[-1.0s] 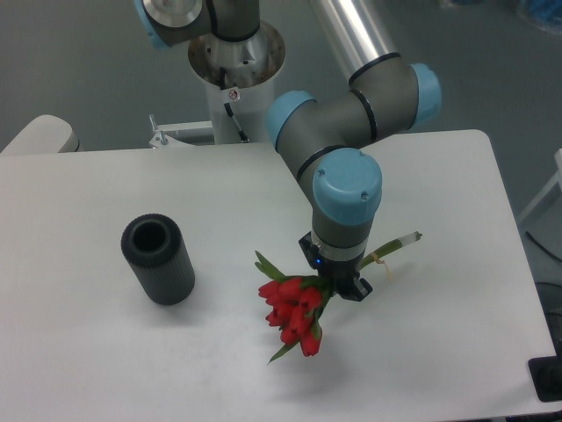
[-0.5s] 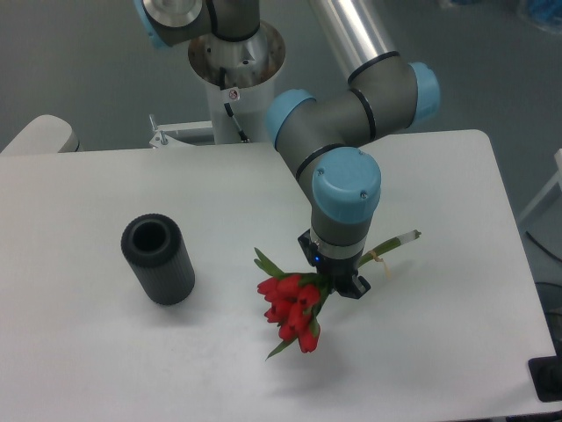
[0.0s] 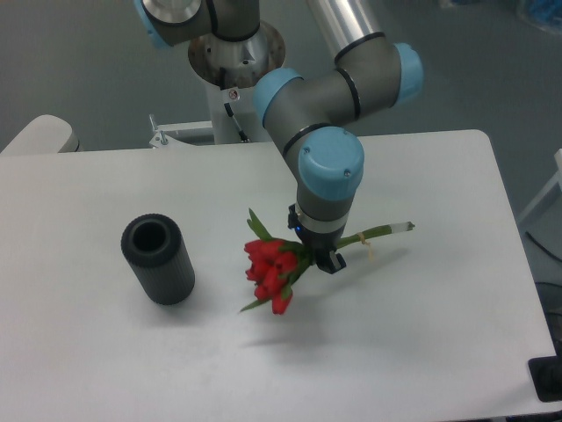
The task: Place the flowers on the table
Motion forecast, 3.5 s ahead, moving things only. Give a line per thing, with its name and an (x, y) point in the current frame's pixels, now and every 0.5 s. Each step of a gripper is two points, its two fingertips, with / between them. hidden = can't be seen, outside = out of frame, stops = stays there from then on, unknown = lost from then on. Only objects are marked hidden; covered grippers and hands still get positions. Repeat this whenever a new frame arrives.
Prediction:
bouquet of red tulips: (307, 255) (292, 236) (277, 227) (274, 228) stops
gripper: (316, 260)/(312, 254) (297, 235)/(295, 228) (282, 229)/(278, 216) (278, 235)/(267, 194) (304, 254)/(290, 212) (333, 280)/(315, 237) (359, 304)/(332, 263) (371, 319)/(339, 277)

